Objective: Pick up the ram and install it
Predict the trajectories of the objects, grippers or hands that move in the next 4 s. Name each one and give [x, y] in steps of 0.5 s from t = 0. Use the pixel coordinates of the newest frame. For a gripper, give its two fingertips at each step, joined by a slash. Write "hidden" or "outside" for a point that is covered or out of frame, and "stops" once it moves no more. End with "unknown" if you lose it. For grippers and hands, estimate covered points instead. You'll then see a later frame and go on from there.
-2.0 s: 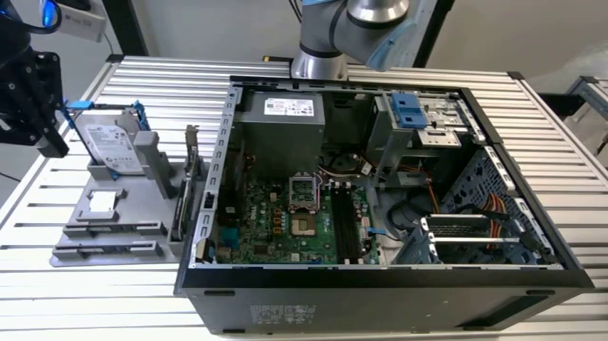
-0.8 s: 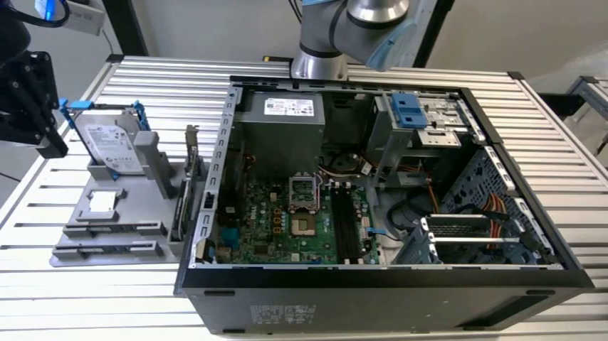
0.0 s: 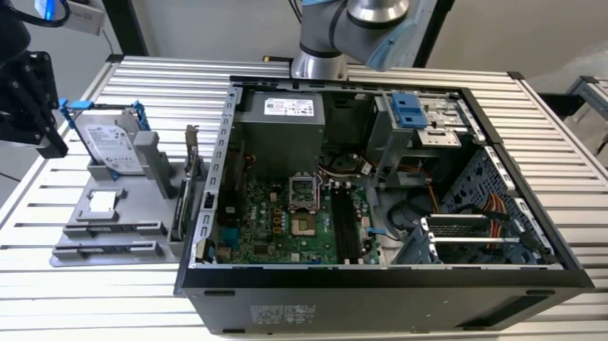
black robot gripper: [56, 156]/[62, 151] [53, 162]/[62, 145] [49, 168]/[62, 140] [50, 169]/[62, 141] [51, 169]/[63, 142] [52, 171]/[63, 143] [53, 172]/[64, 145] stops

